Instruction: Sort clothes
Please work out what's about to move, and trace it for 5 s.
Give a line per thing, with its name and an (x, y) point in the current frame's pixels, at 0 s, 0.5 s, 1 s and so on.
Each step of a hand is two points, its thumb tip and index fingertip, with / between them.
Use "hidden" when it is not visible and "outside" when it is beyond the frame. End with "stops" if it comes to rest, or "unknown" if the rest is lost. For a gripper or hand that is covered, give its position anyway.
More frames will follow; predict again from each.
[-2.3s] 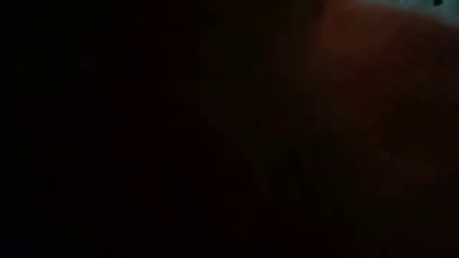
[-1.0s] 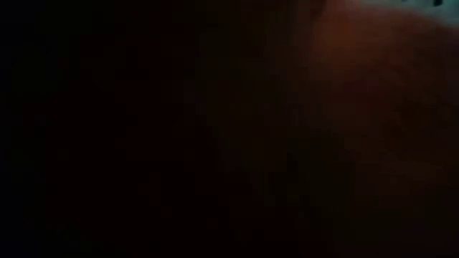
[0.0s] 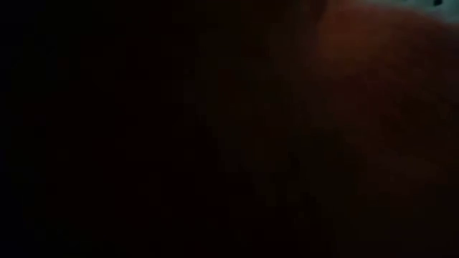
human hand: (402, 215)/(344, 43) (402, 215)/(344, 43) (402, 215)/(344, 43) (402, 215)/(344, 43) (402, 215)/(344, 43) (402, 215)/(344, 43) (402, 215)/(344, 43) (402, 215)/(344, 43) (402, 215)/(344, 43) (402, 215)/(344, 43) (384, 226)/(333, 66)

